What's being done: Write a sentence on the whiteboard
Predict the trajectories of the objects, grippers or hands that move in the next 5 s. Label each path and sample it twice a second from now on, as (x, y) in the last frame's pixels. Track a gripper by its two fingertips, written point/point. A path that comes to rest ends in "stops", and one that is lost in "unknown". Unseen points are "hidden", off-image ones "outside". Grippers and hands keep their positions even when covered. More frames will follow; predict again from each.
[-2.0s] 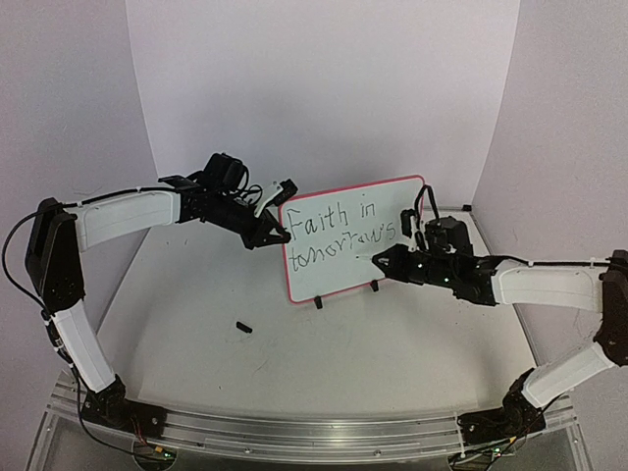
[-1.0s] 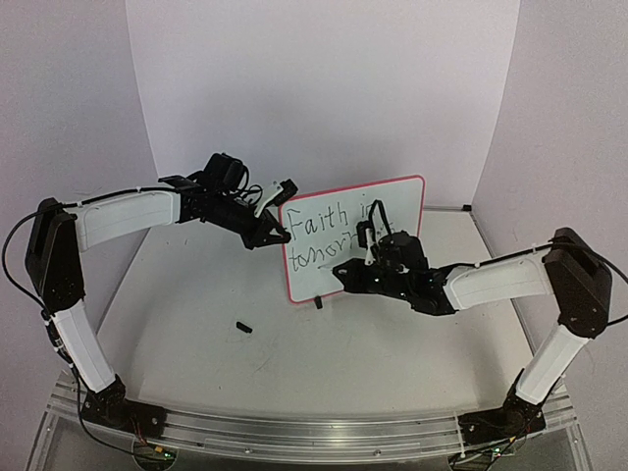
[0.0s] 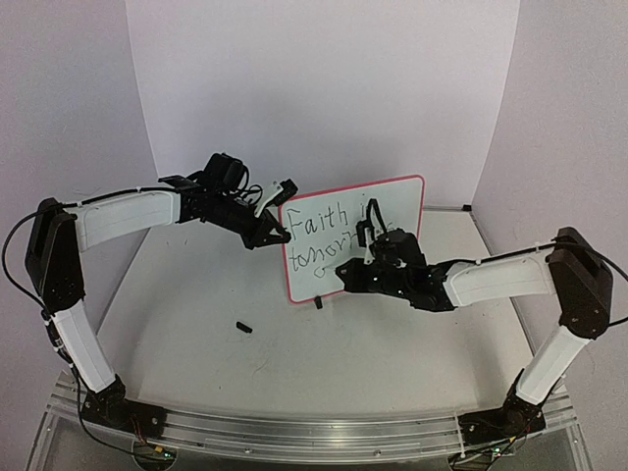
white marker: (339, 271) (338, 270) (341, 273) (339, 287) (342, 284) (345, 278) (349, 273) (350, 275) (351, 277) (350, 272) (349, 270)
right gripper: (336, 273)/(337, 269) (335, 272)/(336, 268) (338, 275)/(339, 271) (336, 289)/(337, 285) (339, 286)/(340, 282) (342, 280)/(343, 276) (346, 275)/(347, 271) (347, 277)/(348, 273) (348, 279)/(349, 275) (347, 274)/(348, 270) (346, 272)/(347, 268)

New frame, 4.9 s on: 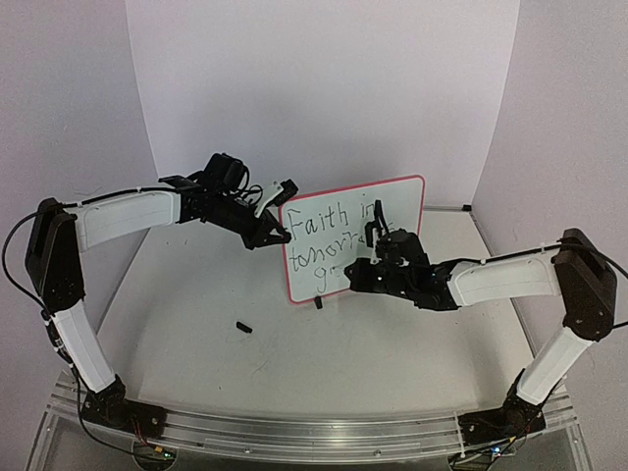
white marker: (347, 271) (357, 265) (361, 266) (359, 270) (363, 270) (361, 265) (370, 263) (376, 265) (373, 265) (370, 268) (374, 259)
right gripper: (344, 273)/(345, 269) (354, 267)/(355, 263) (358, 268)/(359, 264) (356, 272)/(357, 268) (360, 272)/(361, 268) (358, 267)/(359, 263) (367, 265)/(368, 261) (373, 267)/(374, 263) (370, 267)/(371, 263) (367, 270)/(368, 267) (371, 261)/(372, 257)

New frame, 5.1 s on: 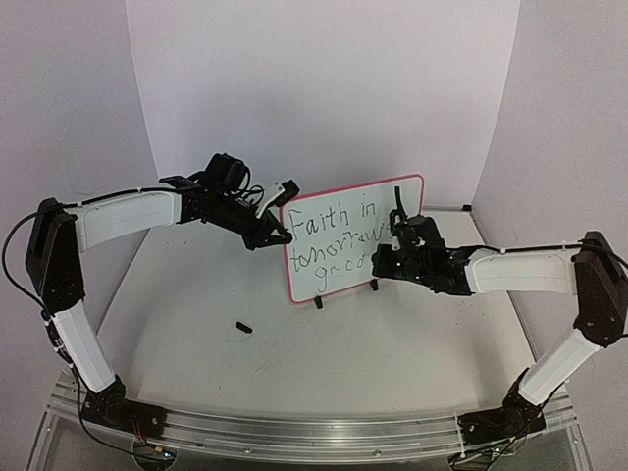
red-framed whiteboard: (351, 238) (351, 238) (351, 238) (351, 238) (351, 238) (351, 238) (351, 238) (351, 238) (350, 238) (340, 238) (338, 236)
white marker: (375, 257) (376, 250) (374, 266) (376, 268) (378, 269) (381, 269) (382, 268) (399, 268) (409, 251) stops
left gripper: (289, 241)/(292, 236) (289, 241)/(292, 236) (289, 241)/(292, 236) (289, 241)/(292, 236) (289, 241)/(292, 236) (289, 241)/(292, 236) (289, 241)/(292, 236) (289, 241)/(292, 236) (288, 241)/(290, 237) (275, 245)/(277, 240) (260, 268)/(262, 260)
right gripper: (372, 259)/(373, 255) (373, 252)/(374, 248) (371, 268)/(372, 264) (373, 270)/(374, 266) (375, 270)/(376, 267) (378, 271)/(379, 267) (379, 270)/(380, 266) (396, 270)/(397, 266) (406, 253)/(407, 249) stops

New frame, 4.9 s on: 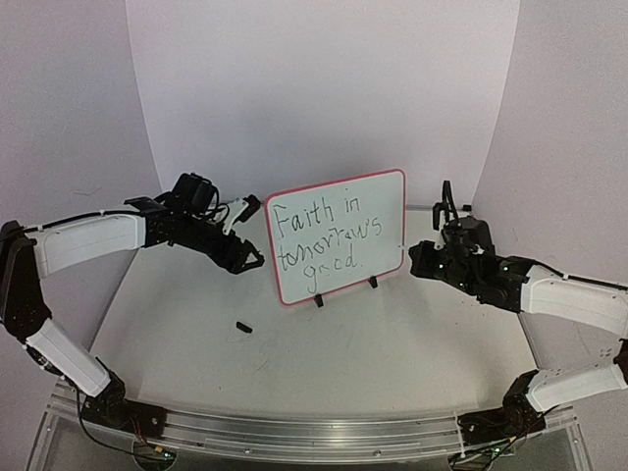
white marker: (412, 251) (416, 253) (415, 261) (409, 270) (408, 271) (405, 274) (405, 274) (405, 274) (405, 274) (384, 293) (357, 309)
black marker cap: (244, 328) (244, 328) (244, 328) (246, 329) (254, 340) (258, 342) (258, 342) (259, 342) (260, 341) (262, 337) (286, 334)
left gripper: (261, 265)/(263, 257) (251, 285)/(253, 279) (252, 307)/(254, 301) (260, 325)/(262, 319) (263, 343)/(265, 337) (258, 350)/(261, 344) (260, 352)/(263, 344) (259, 349)/(262, 342) (258, 347)/(262, 340) (260, 345)/(264, 337) (281, 343)/(285, 334)
right gripper: (409, 253)/(410, 249) (413, 255)/(414, 251) (412, 263)/(413, 259) (406, 272)/(407, 268) (405, 273)/(406, 269) (402, 276)/(403, 272) (402, 276)/(403, 272) (402, 276)/(403, 272) (402, 276)/(403, 272) (381, 295)/(381, 290) (359, 310)/(357, 305)

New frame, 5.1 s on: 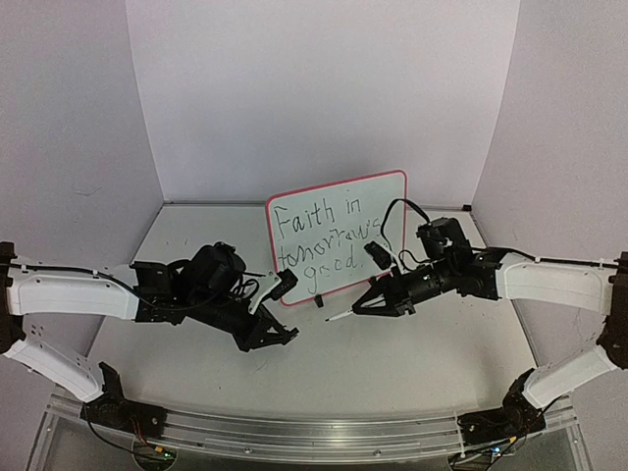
white marker: (351, 312) (347, 319) (342, 323) (340, 325) (339, 326) (338, 329) (337, 330) (338, 326) stops
black marker cap: (291, 334) (302, 341) (306, 341) (308, 340) (309, 342) (309, 344) (310, 344) (310, 342) stops
left gripper: (286, 342)/(290, 334) (296, 350)/(300, 340) (300, 350)/(304, 340) (303, 349)/(307, 339) (303, 351)/(307, 341) (304, 353)/(308, 342) (307, 348)/(311, 339) (316, 337)/(318, 329) (307, 337)/(308, 327) (307, 361)/(310, 352) (308, 357)/(311, 349)
right gripper: (354, 313)/(352, 308) (350, 320)/(348, 315) (346, 324)/(343, 318) (344, 326)/(341, 320) (343, 327)/(340, 321) (342, 330)/(339, 324) (340, 331)/(337, 326) (336, 331)/(333, 325) stops

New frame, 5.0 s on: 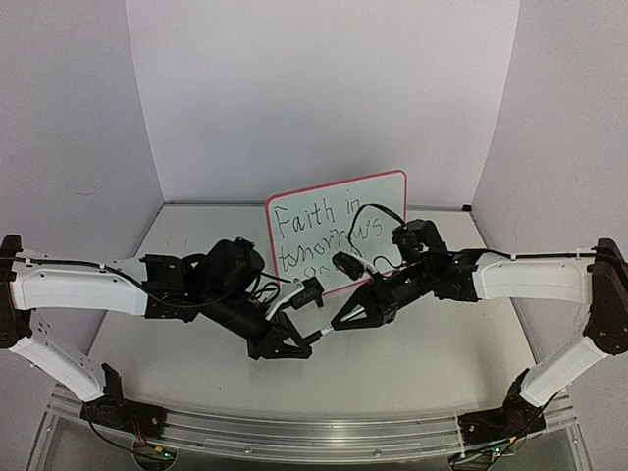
white marker: (338, 323) (335, 330) (330, 337) (326, 335) (324, 334) (323, 335) (333, 322) (337, 317) (337, 308) stops
black marker cap: (311, 339) (309, 345) (305, 354) (301, 352) (299, 351) (294, 356) (305, 340) (310, 334) (311, 322) stops
left gripper: (308, 357)/(311, 349) (306, 365)/(309, 357) (301, 374)/(305, 366) (297, 372)/(301, 364) (295, 373)/(299, 365) (315, 341)/(317, 334) (316, 337)/(319, 330) stops
right gripper: (334, 329)/(331, 323) (332, 335)/(329, 330) (326, 343)/(323, 337) (322, 341)/(319, 335) (320, 341)/(317, 335) (319, 343)/(316, 337) (329, 328)/(326, 322) (334, 323)/(331, 317) (334, 314)/(331, 308) stops

